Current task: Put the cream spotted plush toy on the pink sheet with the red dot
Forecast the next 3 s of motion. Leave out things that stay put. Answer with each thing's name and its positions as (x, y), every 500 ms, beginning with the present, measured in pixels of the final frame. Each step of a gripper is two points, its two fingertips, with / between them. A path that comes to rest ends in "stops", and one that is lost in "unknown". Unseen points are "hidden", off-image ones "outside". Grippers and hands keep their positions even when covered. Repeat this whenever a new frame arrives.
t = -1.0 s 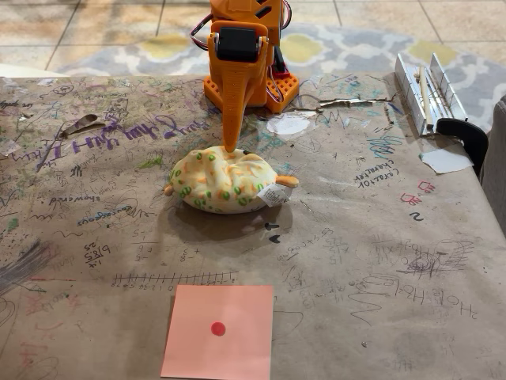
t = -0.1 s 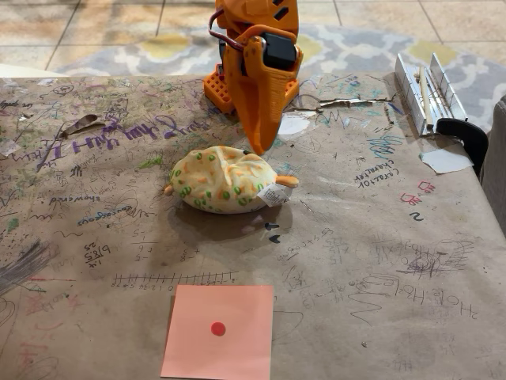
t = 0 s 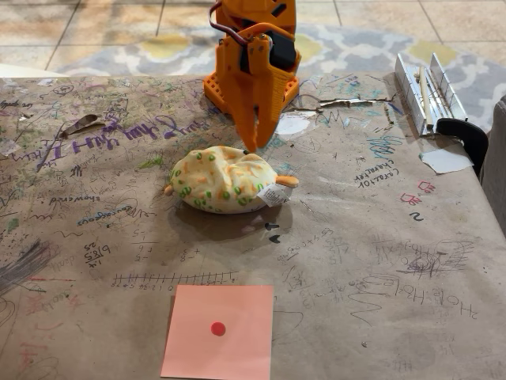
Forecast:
cream spotted plush toy: (227, 180) (227, 180) (227, 182) (227, 191) (227, 199) hidden hidden
orange robot gripper: (251, 152)/(261, 148) (224, 118)/(289, 115) (177, 149)/(240, 148) (185, 167)/(228, 170) (192, 182)/(218, 188) outside outside

